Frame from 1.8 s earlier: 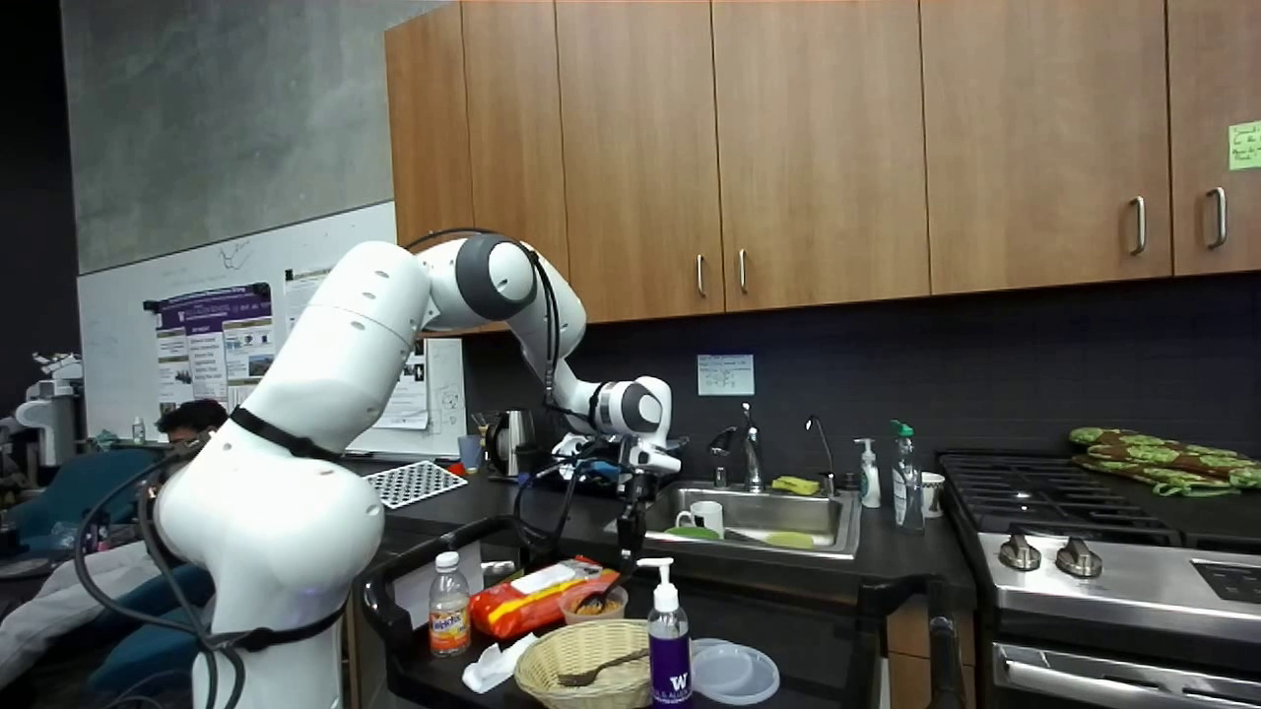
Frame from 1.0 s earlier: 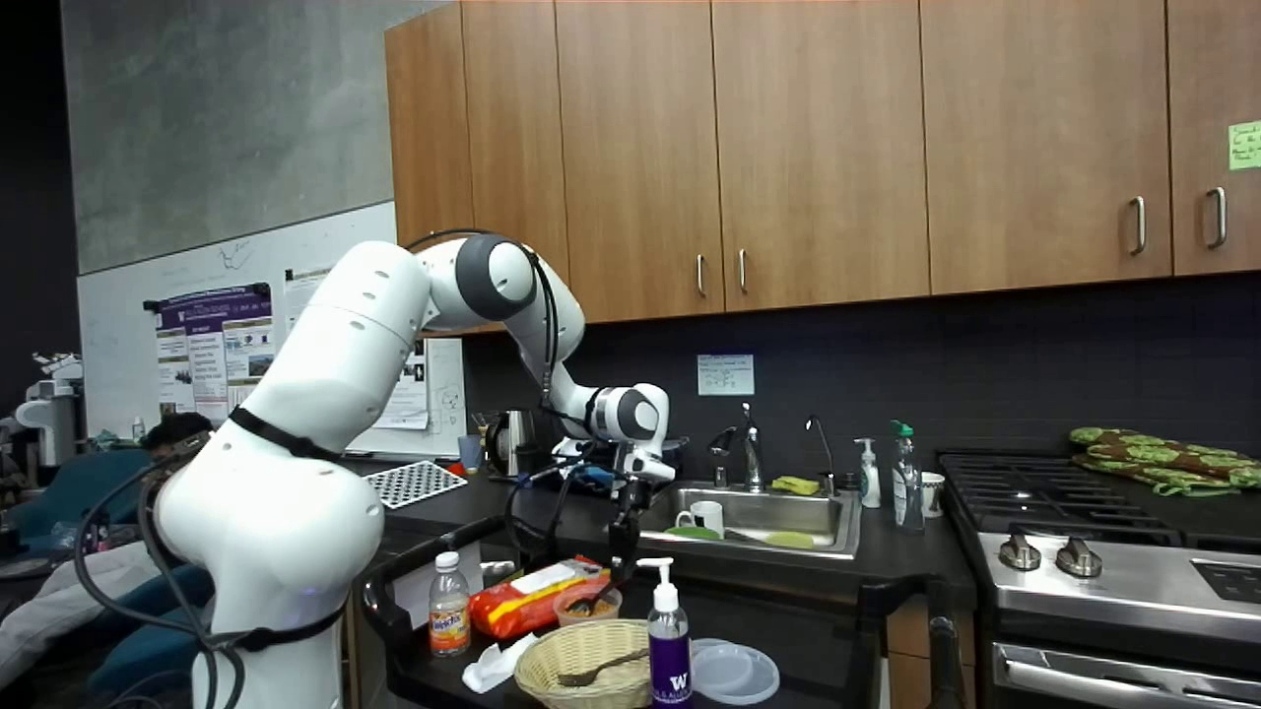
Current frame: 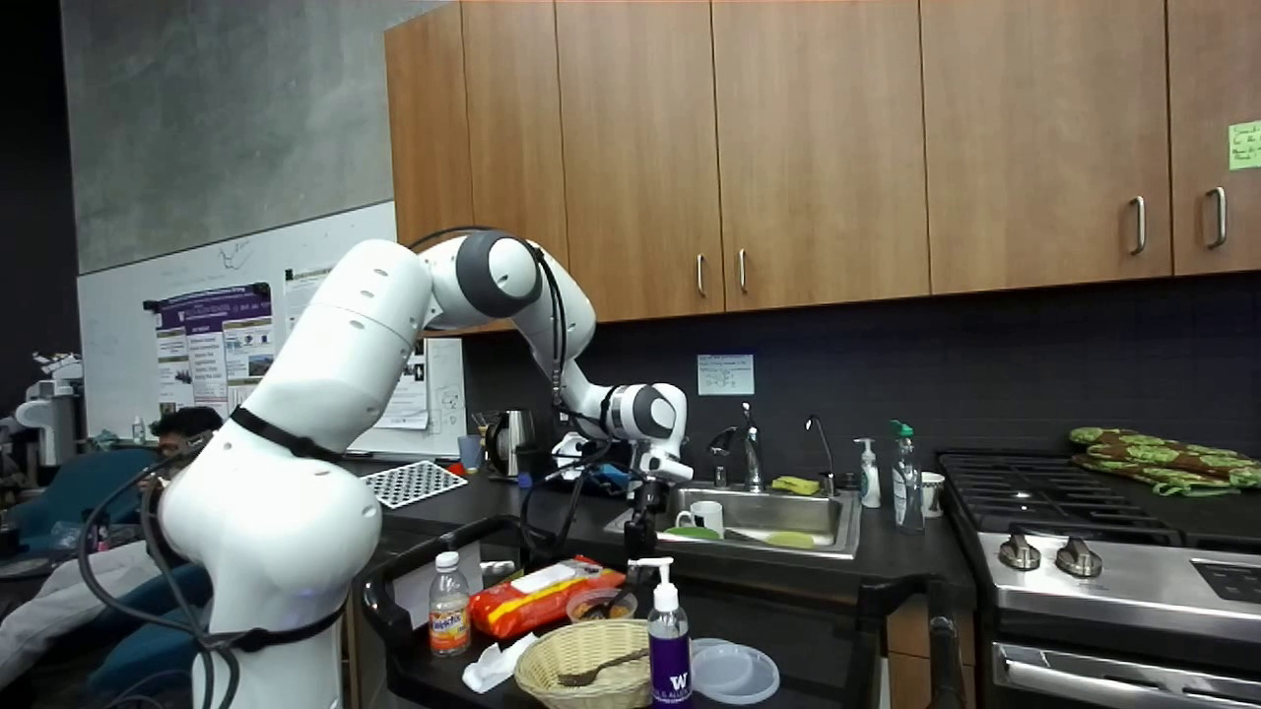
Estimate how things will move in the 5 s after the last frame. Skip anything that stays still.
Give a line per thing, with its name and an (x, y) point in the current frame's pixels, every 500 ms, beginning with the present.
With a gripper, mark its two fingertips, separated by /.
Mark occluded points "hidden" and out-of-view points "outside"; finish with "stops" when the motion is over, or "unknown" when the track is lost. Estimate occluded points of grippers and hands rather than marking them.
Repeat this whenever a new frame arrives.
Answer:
gripper: (633, 585)/(634, 585) (645, 571)/(646, 571) (633, 575)/(633, 575) (635, 587)/(636, 587) (646, 583)/(647, 584) (641, 575)/(642, 575) (642, 583)/(642, 583) (643, 577)/(644, 577) (642, 580)/(642, 579) (639, 577)/(641, 575) (629, 516)/(625, 508)

